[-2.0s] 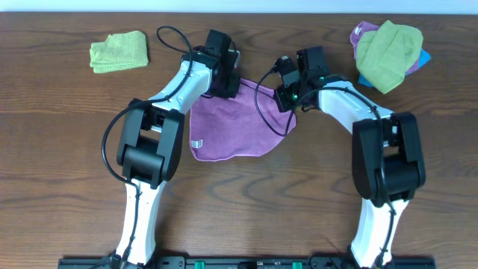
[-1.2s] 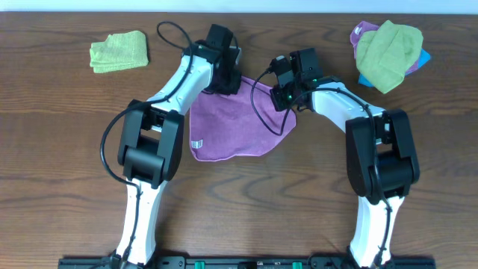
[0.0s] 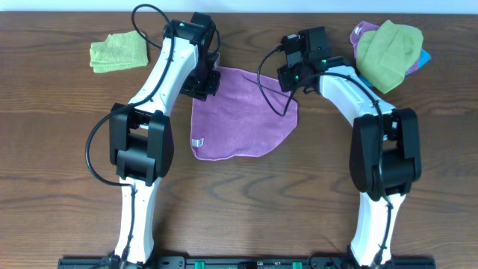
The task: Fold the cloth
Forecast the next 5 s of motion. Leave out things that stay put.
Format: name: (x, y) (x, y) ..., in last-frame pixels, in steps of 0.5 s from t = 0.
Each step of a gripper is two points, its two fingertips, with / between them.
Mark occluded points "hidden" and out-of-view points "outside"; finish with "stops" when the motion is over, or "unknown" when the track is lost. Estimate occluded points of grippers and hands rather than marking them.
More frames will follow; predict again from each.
purple cloth with white tag: (240, 114) (240, 114) (240, 114) (241, 112) (243, 108) (245, 104) stops
robot's left gripper: (205, 98)/(206, 98) (199, 90)/(200, 90) (194, 127)/(195, 127) (196, 125)/(196, 126) (201, 120)/(202, 120) (204, 114)/(205, 114) (208, 121)/(208, 121) (209, 122)/(210, 122) (201, 150)/(202, 150) (189, 157)/(208, 162) (201, 157)/(220, 157)
robot's right gripper: (282, 76)/(282, 76) (281, 80)/(281, 80) (279, 88)/(279, 88) (280, 86)/(280, 86) (276, 68)/(276, 68) (280, 66)/(292, 62) (292, 53)/(312, 45) (335, 61)/(358, 54) (311, 108)/(330, 101) (298, 118)/(315, 112) (300, 117)/(318, 111)

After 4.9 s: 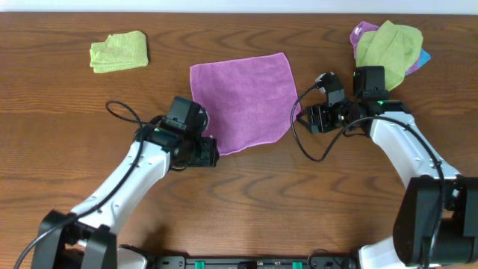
robot's left gripper: (199, 155)/(219, 156) (204, 154)/(221, 153) (200, 153)/(215, 151) (210, 152)/(211, 152) (209, 152)/(210, 152) (209, 151)/(210, 151) (210, 151)/(210, 151) (210, 148)/(210, 148) (210, 142)/(211, 142) stops
robot's right gripper: (298, 117)/(315, 112) (303, 116)/(320, 111) (303, 116)/(320, 111) (303, 115)/(320, 110) (301, 109)/(316, 109) (295, 106)/(306, 109) (277, 107)/(285, 109) (282, 122)/(288, 129) (287, 125)/(294, 131) (288, 109)/(290, 117) (306, 137)/(324, 143)

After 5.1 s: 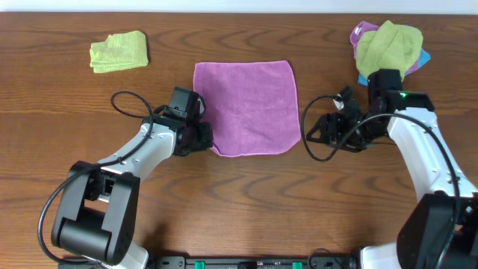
purple cloth with white tag: (246, 108) (246, 109) (244, 111) (243, 112) (243, 112) (243, 112) (243, 112) (243, 112) (246, 109) (251, 103) (254, 95)
robot's left gripper: (207, 141)/(208, 140) (206, 144)/(207, 144) (179, 156)/(203, 152) (178, 133)/(201, 127) (182, 139)/(202, 132) (188, 139)/(206, 132) (193, 139)/(208, 132) (199, 137)/(203, 135) (203, 128)/(204, 127) (205, 105)/(205, 105) (200, 88)/(200, 88)
robot's right gripper: (308, 137)/(326, 142) (304, 142)/(321, 145) (303, 141)/(322, 144) (300, 133)/(315, 135) (301, 132)/(314, 134) (296, 129)/(305, 132) (286, 130)/(294, 133) (290, 134)/(291, 135) (293, 132)/(293, 132) (300, 113)/(300, 113) (304, 98)/(304, 98)

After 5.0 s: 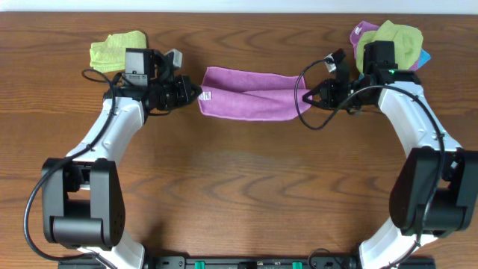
purple cloth with white tag: (254, 95) (256, 91) (258, 89) (258, 88) stops
robot's left gripper: (200, 88)/(200, 88) (203, 85)/(203, 85) (210, 73)/(211, 72) (209, 72)/(209, 72) (207, 69)/(207, 69) (200, 73)/(212, 70) (189, 61)/(211, 55) (192, 46)/(223, 55) (215, 52)/(217, 53) (222, 61)/(223, 61) (211, 71)/(212, 72)
robot's right gripper: (304, 98)/(304, 98) (306, 92)/(306, 92) (308, 85)/(308, 85) (306, 85)/(306, 85) (306, 75)/(306, 75) (297, 75)/(309, 80) (296, 62)/(314, 70) (327, 72)/(358, 75) (345, 72)/(345, 72) (335, 78)/(335, 78) (338, 101)/(338, 101)

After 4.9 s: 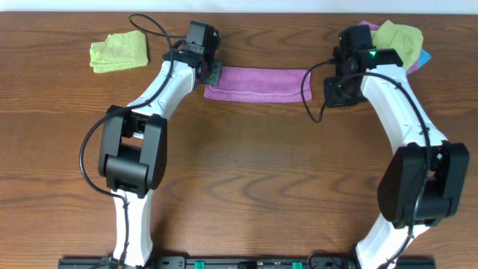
purple cloth with white tag: (258, 85) (258, 85) (258, 85) (258, 85) (258, 85) (258, 85) (256, 85) (253, 84) (247, 82) (242, 82) (236, 81)
robot's left gripper: (209, 71)/(209, 71) (216, 75)/(216, 75) (216, 84)/(216, 84) (216, 84)/(216, 84) (216, 84)/(216, 84) (216, 84)/(216, 84) (216, 84)/(216, 84) (216, 84)/(216, 84) (216, 84)/(216, 84) (216, 84)/(216, 84) (209, 68)/(209, 68)
robot's right gripper: (338, 100)/(338, 100) (319, 101)/(354, 98) (318, 97)/(353, 95) (310, 86)/(333, 94) (297, 77)/(309, 89) (288, 82)/(299, 92) (298, 84)/(298, 84) (292, 80)/(292, 80) (263, 71)/(263, 71) (256, 74)/(256, 74) (254, 74)/(254, 74)

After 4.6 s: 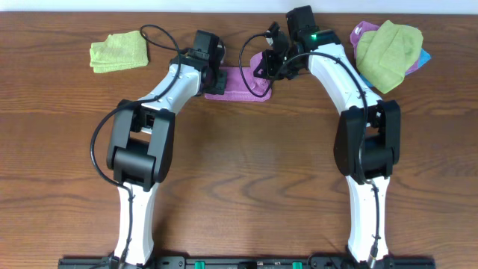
purple cloth with white tag: (240, 81) (235, 81) (230, 81) (226, 81) (224, 81) (225, 81) stops
robot's left gripper: (216, 83)/(216, 83) (205, 58)/(205, 58) (159, 49)/(160, 49) (144, 52)/(145, 52) (145, 52)/(146, 52) (145, 52)/(146, 52) (145, 54)/(148, 54) (176, 86)/(199, 78) (193, 97)/(216, 91) (189, 88)/(213, 83) (199, 86)/(221, 79)
robot's right gripper: (256, 74)/(256, 74) (252, 74)/(252, 74) (236, 72)/(236, 72) (223, 74)/(223, 74) (221, 78)/(221, 78) (212, 79)/(228, 77) (203, 66)/(229, 66) (286, 55)/(321, 52) (357, 73)/(411, 65) (357, 156)/(407, 155) (355, 156)/(404, 156)

